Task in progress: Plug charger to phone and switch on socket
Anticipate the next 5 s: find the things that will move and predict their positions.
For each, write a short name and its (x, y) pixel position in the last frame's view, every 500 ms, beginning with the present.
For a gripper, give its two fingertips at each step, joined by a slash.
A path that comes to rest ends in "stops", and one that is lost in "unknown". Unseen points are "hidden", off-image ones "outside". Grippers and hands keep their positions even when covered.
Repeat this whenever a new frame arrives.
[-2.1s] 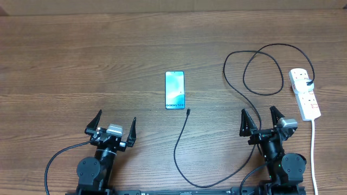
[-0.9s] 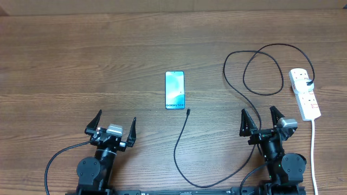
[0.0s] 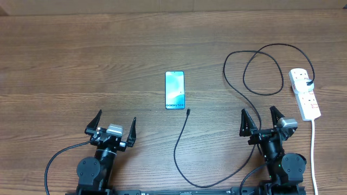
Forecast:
robot's left gripper: (102, 112)/(131, 118) (101, 111)/(131, 117) (104, 109)/(134, 118) (86, 110)/(124, 120) (81, 95)/(122, 110) (96, 58)/(131, 66) (125, 65)/(149, 62) (145, 69)/(145, 69) (160, 84)/(164, 84) (164, 93)/(188, 93) (162, 85)/(186, 85)

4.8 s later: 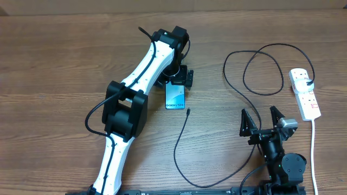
Galaxy phone with blue screen: (175, 90) (175, 90) (175, 90) (175, 90) (175, 90) (175, 90) (176, 91) (176, 91) (174, 90) (174, 86) (174, 82)
robot's left gripper: (163, 87)/(187, 87) (163, 82)/(187, 81) (165, 85)/(188, 83) (165, 87)/(186, 85) (163, 87)/(186, 86) (165, 87)/(185, 88) (166, 88)/(184, 89) (166, 88)/(184, 89) (167, 88)/(182, 89) (166, 79)/(182, 78) (166, 80)/(181, 77)

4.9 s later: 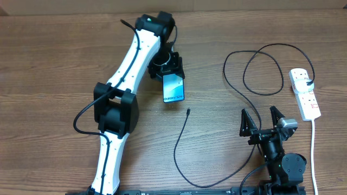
Galaxy phone with blue screen: (173, 82) (178, 81) (179, 80) (180, 79) (181, 79) (183, 81) (184, 83) (184, 85) (191, 72) (189, 59) (187, 49)
robot's left gripper: (165, 80)/(180, 77) (171, 80)/(186, 76) (172, 78)/(187, 74) (173, 78)/(187, 74) (174, 78)/(188, 74) (177, 79)/(191, 75) (177, 79)/(191, 75) (173, 80)/(196, 74) (179, 71)/(197, 63) (190, 49)/(196, 42) (194, 44)/(196, 40)
robot's right gripper: (244, 110)/(271, 107) (240, 112)/(265, 105) (238, 82)/(264, 81) (210, 82)/(224, 85) (182, 86)/(194, 87) (178, 86)/(187, 88) (183, 89)/(187, 90) (186, 91)/(186, 91) (192, 79)/(192, 79) (190, 67)/(190, 67) (188, 59)/(188, 59)

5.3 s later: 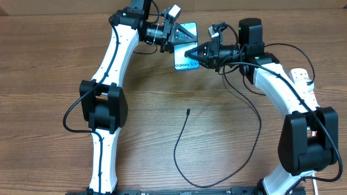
Galaxy phone with blue screen: (185, 47) (187, 44) (187, 43) (187, 43) (185, 44) (177, 53) (167, 67) (164, 70) stops
robot's left gripper: (194, 44)/(196, 40) (196, 42)/(197, 39) (197, 41)/(198, 37) (195, 39)/(196, 37) (194, 37)/(194, 37) (181, 57)/(181, 57) (170, 67)/(170, 67) stops
robot's right gripper: (187, 56)/(187, 56) (188, 55)/(188, 55) (188, 53)/(188, 53) (188, 53)/(188, 53) (186, 48)/(192, 60) (199, 83)/(212, 94) (212, 96)/(227, 102) (202, 108)/(215, 110) (193, 111)/(207, 113) (188, 114)/(199, 116) (188, 112)/(194, 114)

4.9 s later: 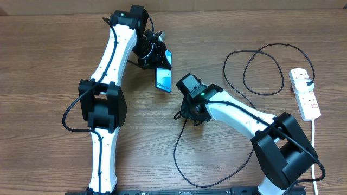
Galaxy phone with blue screen: (163, 70) (163, 71) (163, 71) (164, 70) (171, 56) (175, 47) (175, 45) (182, 44) (184, 43) stops
black charger cable plug: hidden hidden hidden hidden hidden (178, 95) (181, 87) (181, 79) (184, 73) (187, 70) (187, 69)
robot's left gripper: (169, 68)/(169, 68) (169, 69)/(169, 69) (168, 69)/(169, 69) (170, 68)/(170, 68) (179, 58)/(179, 58) (183, 40)/(183, 40) (184, 40)/(184, 40) (190, 39)/(190, 39) (193, 39)/(193, 39) stops
robot's right gripper: (188, 113)/(195, 114) (187, 112)/(191, 113) (188, 113)/(191, 114) (189, 112)/(189, 112) (183, 111)/(183, 111) (177, 97)/(177, 97) (183, 88)/(183, 88) (182, 80)/(182, 80) (187, 73)/(187, 73) stops

